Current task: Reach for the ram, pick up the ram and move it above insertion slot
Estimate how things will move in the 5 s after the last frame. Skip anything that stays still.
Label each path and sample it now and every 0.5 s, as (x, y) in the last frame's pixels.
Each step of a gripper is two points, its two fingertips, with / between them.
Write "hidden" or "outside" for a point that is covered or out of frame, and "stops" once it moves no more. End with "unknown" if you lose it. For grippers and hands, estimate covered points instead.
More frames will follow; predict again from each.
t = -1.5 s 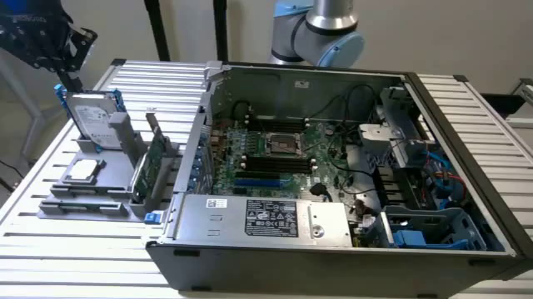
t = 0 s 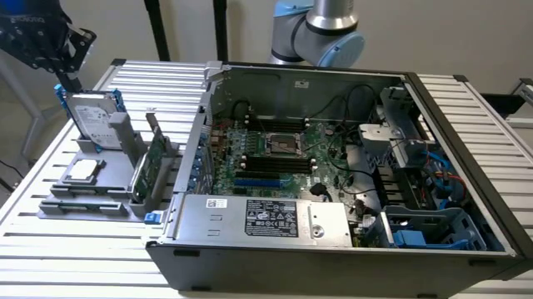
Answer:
black robot gripper: (73, 92)/(79, 91) (66, 103)/(73, 102) (60, 115)/(66, 114) (54, 124)/(61, 124) (52, 128)/(59, 127) stops

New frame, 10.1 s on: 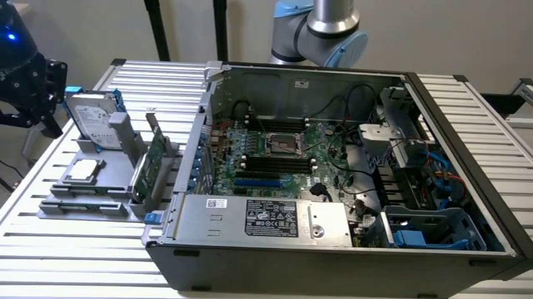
black robot gripper: (55, 138)/(61, 134) (55, 139)/(61, 134) (56, 139)/(61, 135) (56, 140)/(62, 135) (56, 142)/(62, 135) (54, 146)/(63, 134) (52, 149)/(63, 134) (53, 157)/(64, 141) (54, 165)/(65, 149) (56, 170)/(66, 154) (59, 174)/(69, 159)

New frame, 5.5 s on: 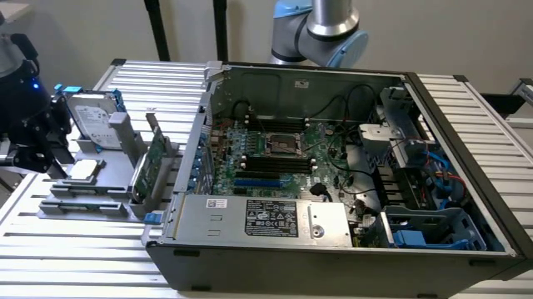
black robot gripper: (62, 178)/(72, 163) (65, 181)/(74, 166) (68, 184)/(77, 169) (70, 188)/(79, 173) (72, 191)/(82, 176) (74, 195)/(83, 180) (76, 199)/(85, 184) (78, 202)/(87, 188) (81, 206)/(89, 191) (83, 208)/(91, 194) (84, 211)/(93, 197)

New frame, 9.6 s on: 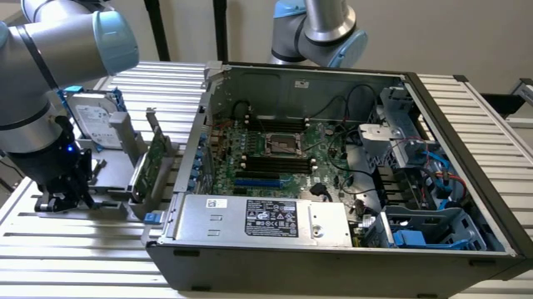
green RAM stick: (81, 207) (80, 206) (79, 205) (78, 202) (77, 199) (74, 193) (70, 186) (74, 178) (77, 169) (80, 158) (84, 148)
black robot gripper: (91, 208)/(92, 204) (90, 208)/(92, 204) (89, 207)/(91, 202) (87, 204)/(89, 200) (84, 201)/(87, 197) (80, 195)/(83, 191) (77, 188)/(79, 184) (80, 179)/(82, 175) (83, 170)/(86, 166) (88, 160)/(91, 156) (93, 150)/(95, 146)

